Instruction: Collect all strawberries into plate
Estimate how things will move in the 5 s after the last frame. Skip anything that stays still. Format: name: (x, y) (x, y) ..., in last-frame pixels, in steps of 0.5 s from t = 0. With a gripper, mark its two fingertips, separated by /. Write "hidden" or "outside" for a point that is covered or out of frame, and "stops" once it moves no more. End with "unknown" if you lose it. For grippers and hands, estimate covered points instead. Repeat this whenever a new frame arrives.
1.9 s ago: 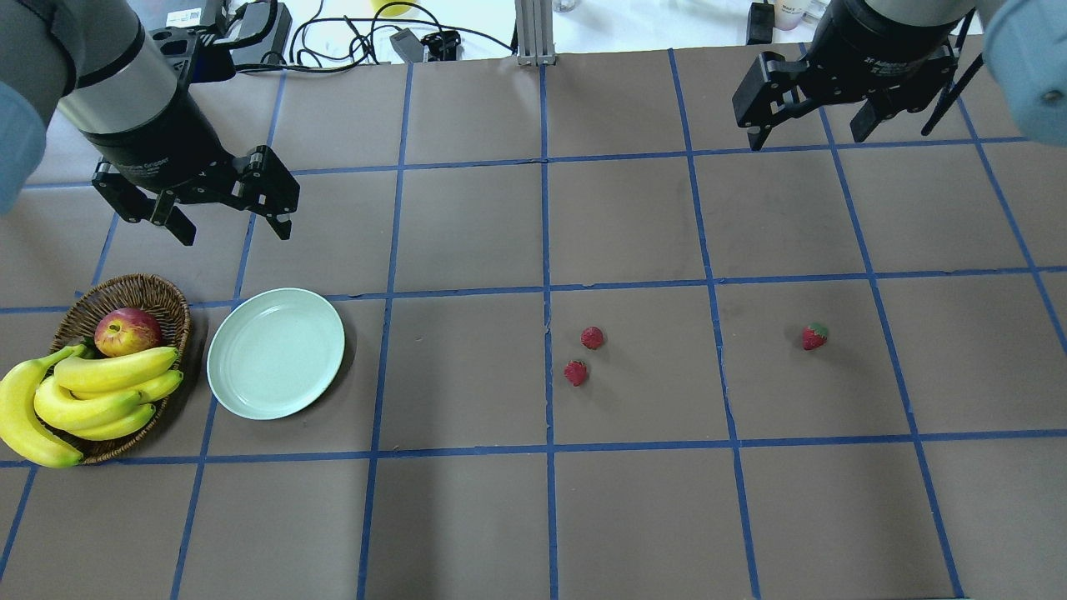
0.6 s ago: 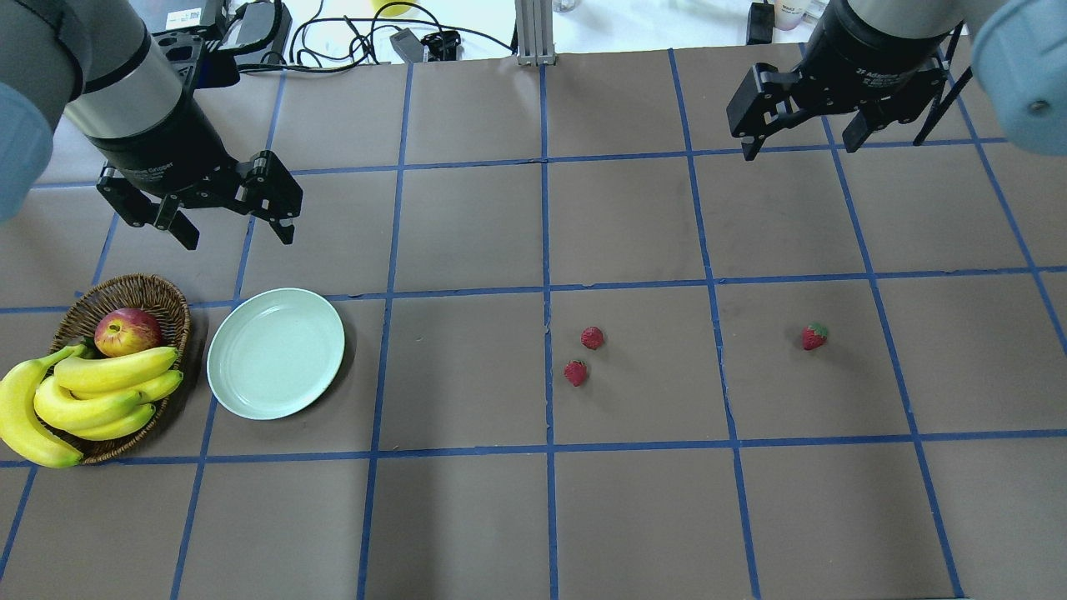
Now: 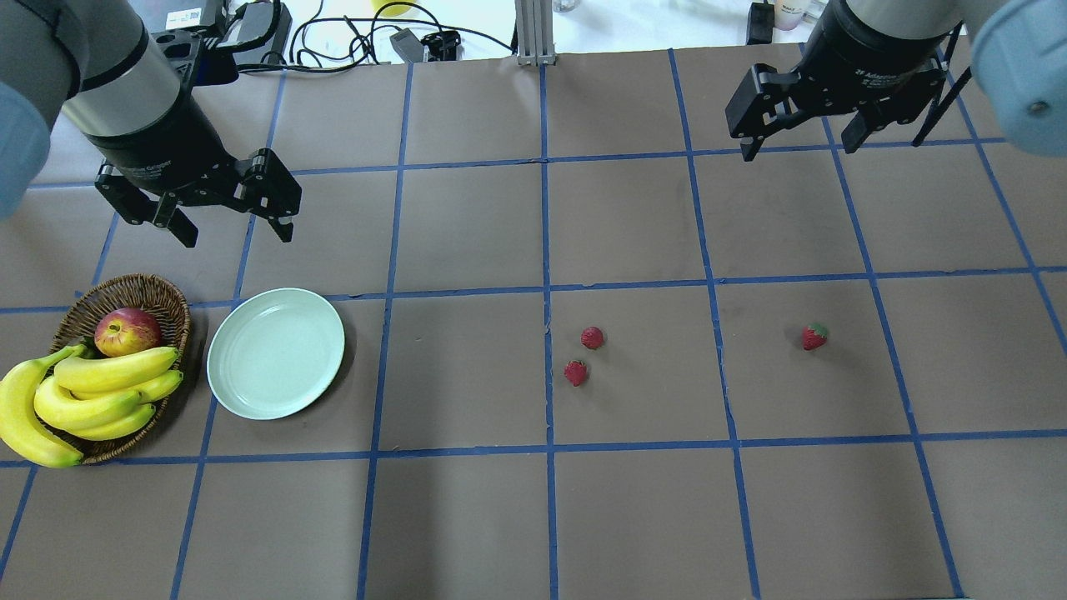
red strawberry: (577, 373) (577, 373) (577, 373) (577, 373) (577, 373) (577, 373) (577, 373) (558, 356) (532, 344) (492, 352) (465, 357)
robot's right gripper: (748, 152)/(842, 145) (748, 159)/(840, 152) (709, 194)/(795, 194) (562, 245)/(630, 261) (553, 322)/(610, 349) (556, 348)/(610, 375) (552, 360)/(606, 384) (564, 364)/(585, 373) (506, 333)/(527, 339) (452, 352)/(473, 354) (446, 346)/(491, 348)

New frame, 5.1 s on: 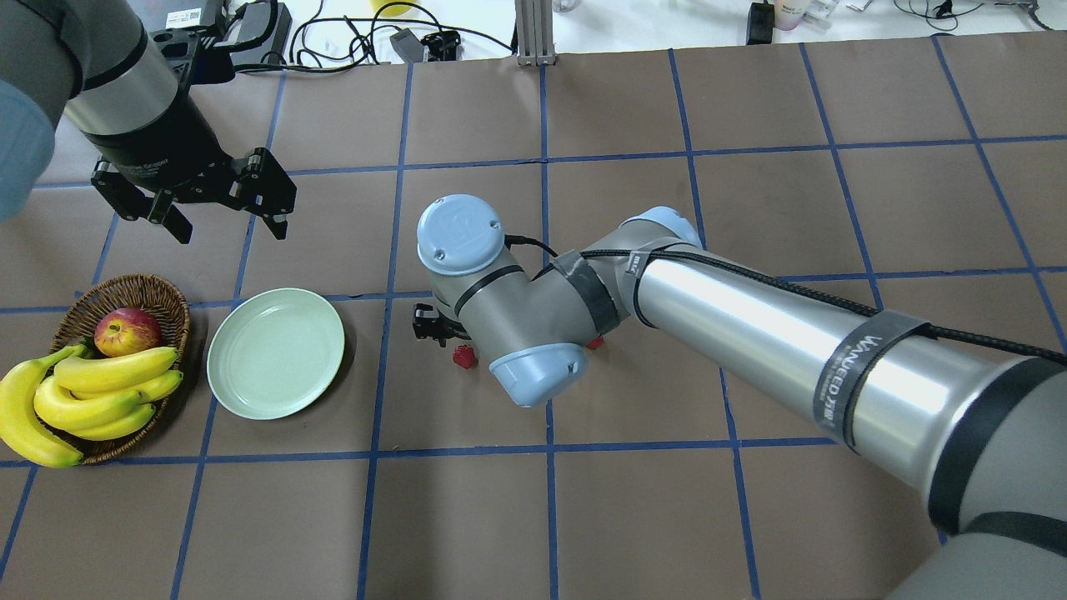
red strawberry: (592, 338) (592, 338) (592, 338) (592, 338) (592, 338) (590, 336) (566, 343) (519, 363) (502, 372) stops
robot's right gripper: (451, 338)/(505, 342) (571, 311)/(635, 314) (592, 330)/(653, 332) (576, 326)/(637, 330) (568, 338)/(626, 340) (581, 340)/(606, 341) (543, 334)/(565, 336) (490, 368)/(511, 371) (473, 360)/(513, 368) (530, 291)/(594, 306) (709, 252)/(779, 260)

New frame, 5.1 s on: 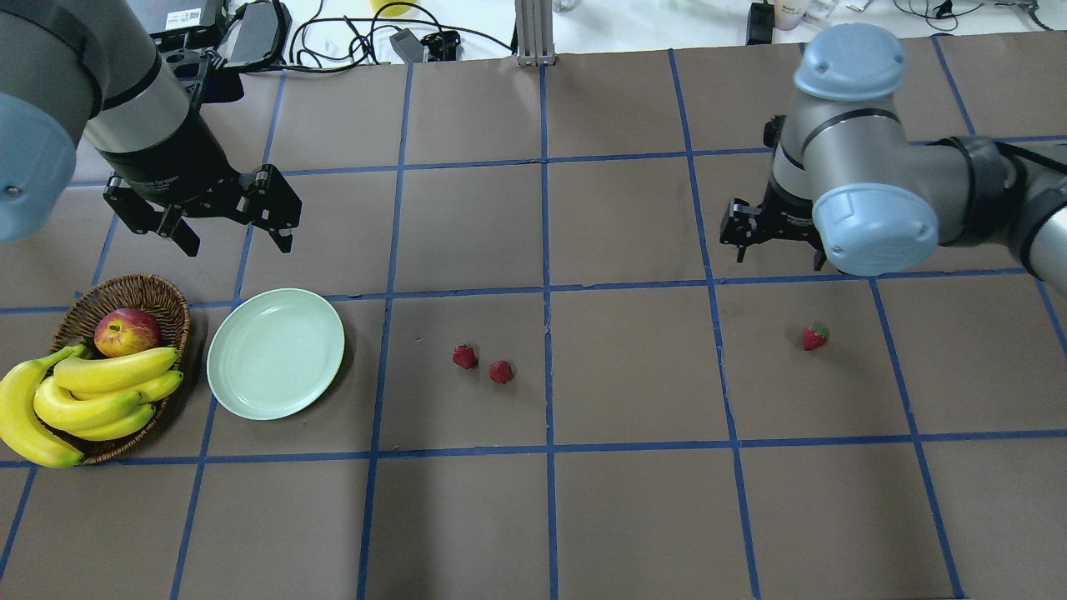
red strawberry with green top: (814, 337) (814, 337) (814, 337) (813, 337) (812, 336) (791, 327) (708, 305) (551, 303) (507, 324) (497, 332) (495, 332)
robot's right gripper: (738, 256)/(808, 264) (783, 308)/(849, 318) (784, 318)/(846, 330) (779, 324)/(832, 334) (785, 331)/(821, 337) (796, 330)/(818, 333) (696, 296)/(719, 298) (537, 301)/(559, 304) (492, 323)/(514, 325) (487, 329)/(511, 331) (465, 322)/(519, 330)

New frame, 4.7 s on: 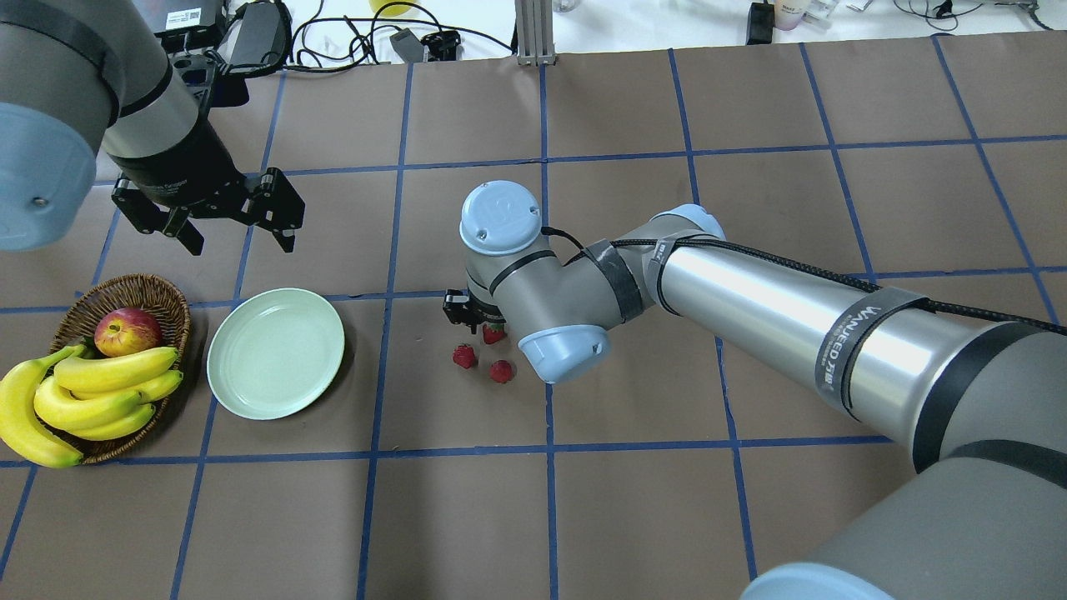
red strawberry: (465, 357) (465, 357) (465, 357) (465, 357) (465, 357) (465, 357) (465, 357) (463, 352) (460, 345) (429, 334) (364, 318)
robot's left gripper: (205, 250)/(289, 246) (220, 238)/(300, 234) (233, 241)/(311, 234) (304, 271)/(374, 261) (374, 307)/(436, 298) (408, 322)/(467, 313) (427, 337)/(476, 330) (430, 358)/(476, 351) (448, 363)/(474, 359) (433, 329)/(453, 325) (335, 283)/(355, 280)
robot's right gripper: (479, 327)/(516, 331) (461, 314)/(521, 322) (550, 257)/(617, 263) (690, 175)/(773, 173) (740, 151)/(831, 138) (739, 164)/(828, 155) (742, 162)/(833, 154) (743, 157)/(833, 149) stops

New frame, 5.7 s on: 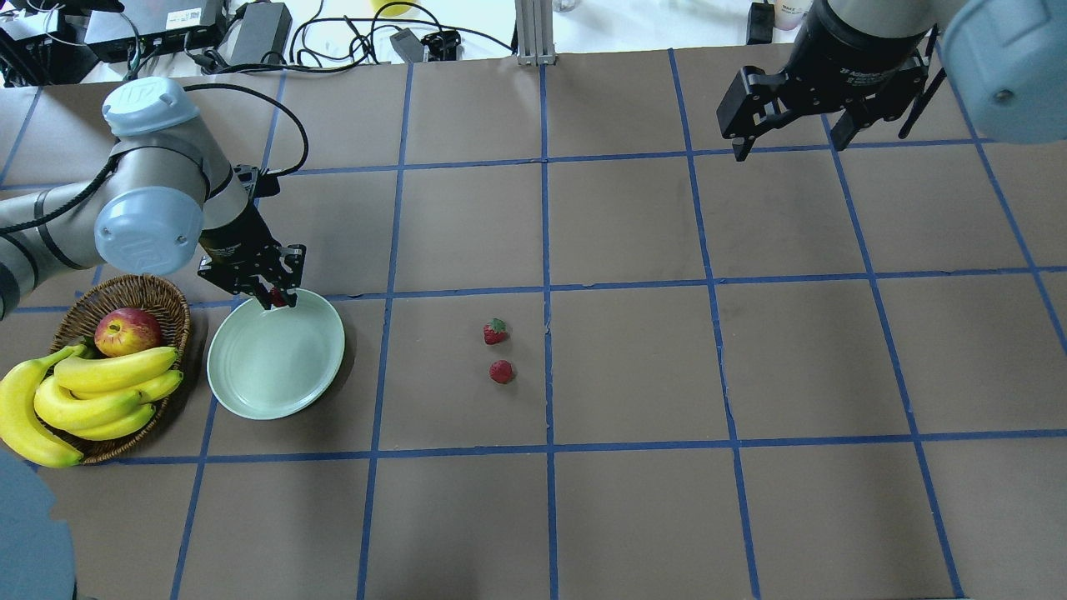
red strawberry: (278, 297) (278, 316) (280, 333) (302, 327) (318, 327) (318, 327) (318, 327) hidden (318, 327) stops
red strawberry with green top: (495, 332) (495, 332) (495, 332) (495, 332) (495, 332) (495, 332) (495, 332) (494, 327) (490, 313) (353, 287) (255, 308)
robot's left gripper: (273, 306)/(293, 303) (257, 320)/(278, 318) (244, 328)/(287, 323) (241, 295)/(305, 286) (335, 281)/(398, 267) (437, 299)/(496, 283) (465, 325)/(519, 316) (481, 335)/(520, 330) (482, 315)/(502, 312) (357, 273)/(379, 271) (251, 316)/(273, 313)

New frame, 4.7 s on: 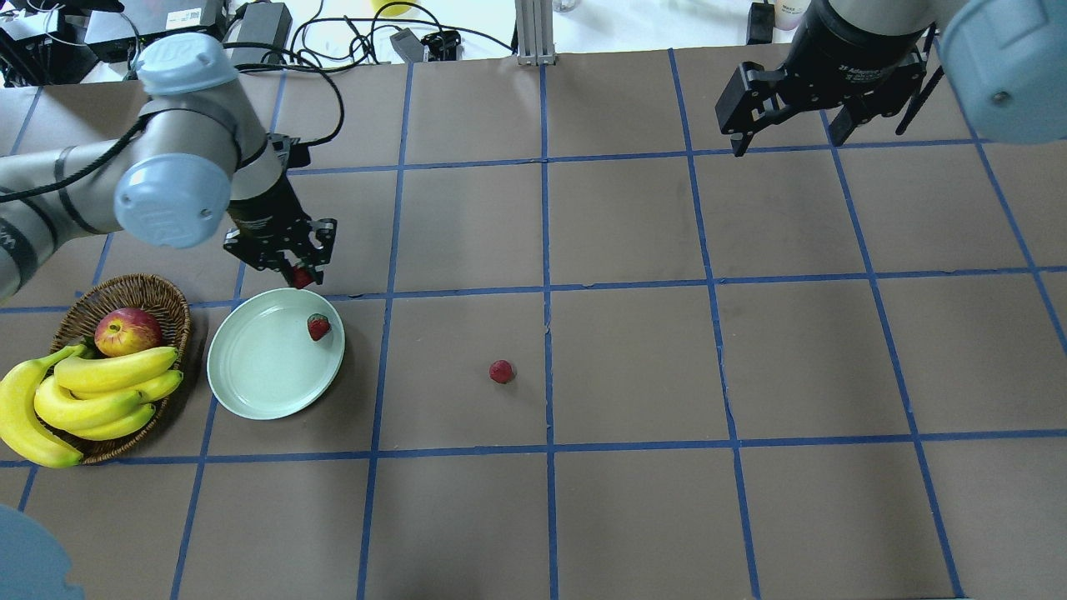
red strawberry: (502, 372) (502, 372) (502, 372) (502, 372) (502, 372) (502, 372) (502, 372) (501, 372) (486, 359) (424, 314) (335, 293)
red strawberry with green top: (302, 277) (254, 318) (252, 328) (250, 326) (249, 325) (250, 327) hidden hidden hidden (250, 327) (250, 327)
robot's left gripper: (298, 283)/(321, 280) (248, 331)/(270, 328) (241, 336)/(275, 330) (253, 294)/(315, 284) (390, 298)/(452, 282) (455, 338)/(513, 320) (468, 366)/(523, 350) (478, 375)/(522, 363) (489, 370)/(509, 364) (420, 316)/(441, 310) (298, 303)/(320, 299)

